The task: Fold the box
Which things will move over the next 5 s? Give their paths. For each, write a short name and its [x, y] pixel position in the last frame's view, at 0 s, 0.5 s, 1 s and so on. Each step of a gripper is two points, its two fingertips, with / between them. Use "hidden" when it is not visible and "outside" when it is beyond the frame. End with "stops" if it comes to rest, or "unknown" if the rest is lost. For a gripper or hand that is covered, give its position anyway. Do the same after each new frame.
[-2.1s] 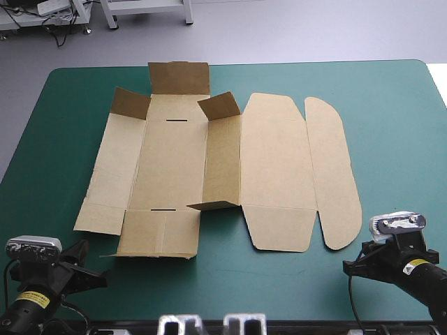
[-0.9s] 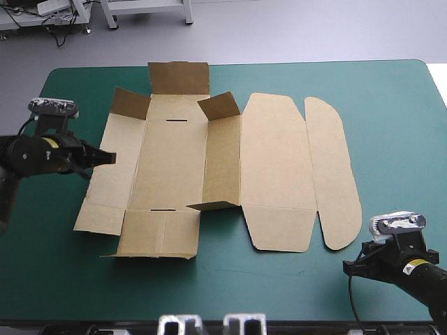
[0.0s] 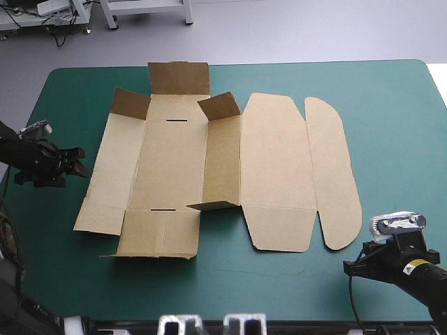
brown cardboard box: [221, 166] [221, 166] [224, 166] [235, 170] [259, 185] [261, 208] [261, 220] [259, 222] stops
left gripper: [88, 175]/[66, 184] [104, 176]/[87, 185] [127, 183]/[120, 186] [135, 168]/[131, 169] [159, 127]/[155, 125] [206, 131]/[204, 126] [223, 137]/[223, 132] [219, 145]/[219, 139] stops
right gripper: [363, 244]/[393, 239] [363, 244]/[393, 239] [363, 244]/[393, 239] [363, 244]/[393, 239] [363, 244]/[393, 239] [377, 225]/[406, 225] [383, 189]/[404, 189] [381, 140]/[391, 140] [359, 125]/[363, 125] [349, 139]/[353, 140] [347, 163]/[350, 165]

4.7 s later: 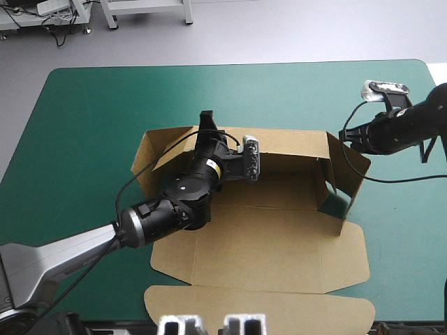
brown cardboard box: [256, 223] [255, 223] [254, 222] [254, 222] [254, 221] [254, 220] [255, 220] [259, 218] [263, 218] [264, 218] [258, 218]
left gripper: [219, 148]/[219, 142] [222, 146]/[222, 141] [225, 144]/[225, 139] [225, 144]/[225, 139] [226, 143]/[226, 137] [228, 140]/[228, 135] [228, 139]/[228, 131] [234, 137]/[234, 122] [248, 146]/[249, 120] [249, 139]/[258, 106] [189, 132]/[199, 108]
right gripper: [351, 146]/[354, 147] [344, 173]/[347, 176] [338, 199]/[340, 203] [326, 188]/[329, 191] [317, 186]/[319, 191] [314, 178]/[316, 183] [313, 163]/[317, 167] [318, 156]/[327, 159] [320, 154]/[332, 156] [321, 153]/[333, 155] [316, 149]/[327, 150]

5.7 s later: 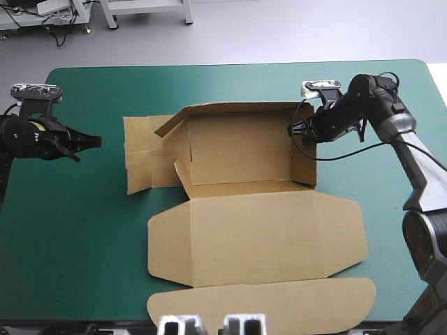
brown cardboard box: [248, 217] [245, 206] [244, 205] [246, 207] [249, 201] [248, 184] [243, 170] [244, 159] [243, 155] [239, 156] [234, 158]
left gripper: [70, 131]/[73, 133] [74, 130]/[77, 131] [57, 129]/[61, 131] [60, 133]/[63, 136] [67, 136]/[69, 139] [82, 128]/[83, 132] [110, 109]/[111, 113] [125, 97]/[126, 102] [136, 96]/[137, 101] [145, 101]/[145, 106] [149, 107]/[150, 112]
right gripper: [305, 142]/[312, 141] [296, 133]/[312, 131] [309, 120]/[333, 121] [305, 133]/[319, 134] [304, 135]/[310, 134] [311, 113]/[318, 112] [315, 97]/[323, 95] [317, 86]/[326, 85] [307, 82]/[316, 81] [295, 83]/[303, 81] [286, 86]/[294, 84]

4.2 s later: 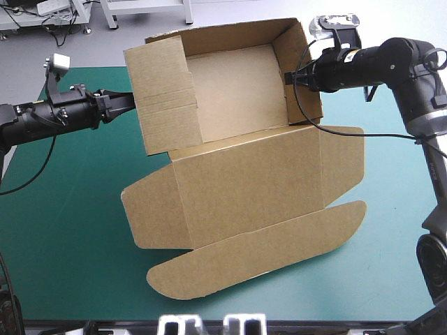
brown cardboard box: [242, 155] [237, 157] [232, 159] [234, 157] [251, 148] [254, 143] [245, 145] [249, 147] [250, 147] [246, 150] [243, 151]
left gripper: [142, 97]/[142, 102] [147, 103]/[147, 108] [151, 109]/[152, 115] [137, 107]/[137, 112] [88, 90]/[90, 95] [80, 85]/[81, 90] [120, 92]/[120, 97] [132, 87]/[133, 92] [139, 85]/[140, 91] [156, 87]/[156, 93] [158, 90]/[159, 96]
right gripper: [300, 81]/[309, 80] [291, 84]/[299, 82] [282, 87]/[290, 85] [287, 86]/[295, 85] [316, 79]/[324, 79] [333, 75]/[341, 74] [330, 74]/[339, 74] [327, 75]/[336, 75] [320, 75]/[329, 75] [309, 76]/[317, 75] [303, 80]/[311, 79]

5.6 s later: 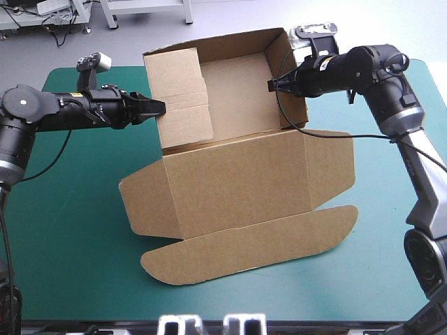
brown cardboard box: [239, 157] [231, 172] [224, 186] [219, 197] [221, 208] [225, 211] [228, 211] stops
left gripper: [164, 105]/[165, 111] [159, 117]/[153, 120] [155, 125]/[144, 128] [155, 133]/[144, 134] [166, 142]/[159, 142] [173, 144]/[168, 144] [181, 146]/[171, 145] [195, 152]/[165, 151] [188, 130]/[158, 127] [124, 110]/[132, 111] [61, 109]/[103, 112]
right gripper: [285, 89]/[293, 87] [272, 100]/[280, 99] [266, 111]/[273, 110] [270, 122]/[277, 122] [272, 141]/[278, 141] [277, 148]/[282, 147] [279, 150]/[289, 148] [275, 151]/[300, 148] [275, 131]/[300, 126] [280, 122]/[307, 119] [284, 117]/[310, 116]

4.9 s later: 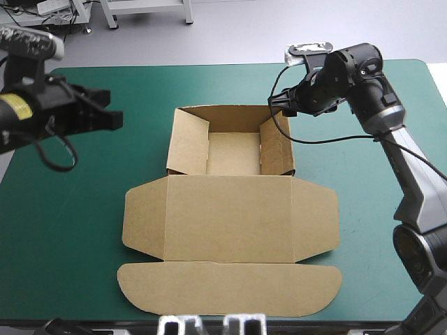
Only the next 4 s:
brown cardboard box: [230, 211] [230, 211] [233, 211] [310, 195] [379, 182] stops
left gripper: [66, 93]/[108, 96] [25, 218]/[71, 218] [36, 271]/[75, 270] [36, 275]/[75, 274] [37, 267]/[74, 268] [44, 255]/[78, 260] [50, 255]/[84, 261] [53, 259]/[86, 265] [56, 261]/[89, 267]
right gripper: [286, 114]/[312, 113] [275, 137]/[298, 135] [284, 143]/[290, 141] [362, 133]/[366, 133] [446, 142]/[446, 144] outside [393, 225]/[423, 225] [389, 249]/[420, 249] [387, 263]/[419, 263]

